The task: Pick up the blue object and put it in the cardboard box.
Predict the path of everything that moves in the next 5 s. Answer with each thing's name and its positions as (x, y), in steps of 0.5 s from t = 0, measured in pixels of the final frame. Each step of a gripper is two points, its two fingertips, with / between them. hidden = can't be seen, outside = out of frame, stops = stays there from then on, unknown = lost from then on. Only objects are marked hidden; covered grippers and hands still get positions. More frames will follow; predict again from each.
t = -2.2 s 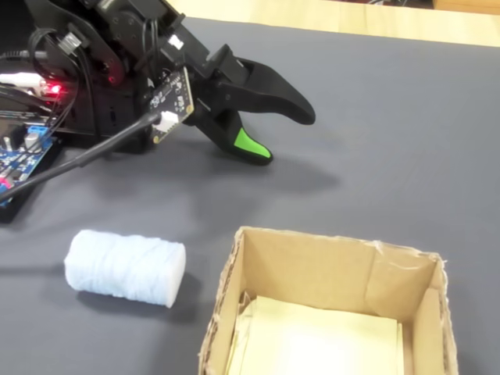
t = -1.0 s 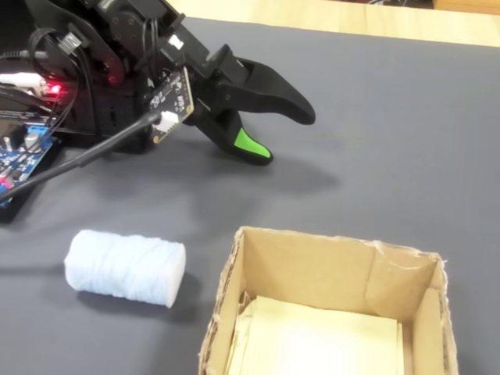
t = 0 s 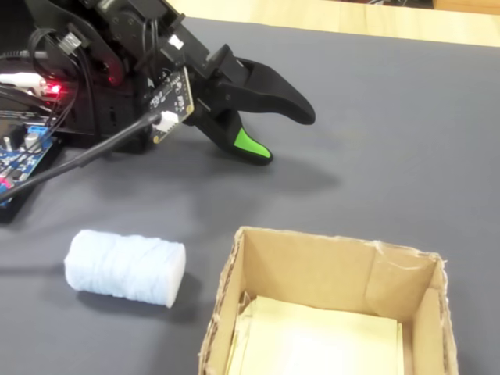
light blue spool of thread: (125, 268) (125, 268) (125, 268) (125, 268) (125, 268) (125, 268) (125, 268) (124, 269) (125, 283) (121, 296) (181, 226)
black gripper with green fingertip: (311, 120)/(270, 159) (311, 120)/(270, 159) (311, 120)/(270, 159) (311, 120)/(270, 159) (312, 133)/(281, 163) (279, 165)/(262, 178) (197, 214)/(202, 201) (138, 268)/(158, 237) (128, 312)/(148, 273) (130, 322)/(143, 284) (200, 236)/(187, 222)

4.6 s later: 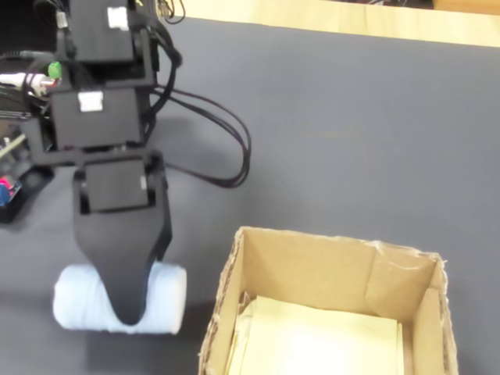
light blue spool of thread: (120, 298) (196, 208) (345, 229) (343, 268) (342, 308) (341, 339) stops
black gripper with green fingertip: (130, 322)/(142, 285) (217, 215)/(198, 206) (380, 234)/(327, 224) (392, 195)/(338, 204) (404, 155)/(349, 183) (404, 123)/(349, 165) (353, 116)/(304, 155) (317, 113)/(275, 152) (312, 114)/(272, 154) stops

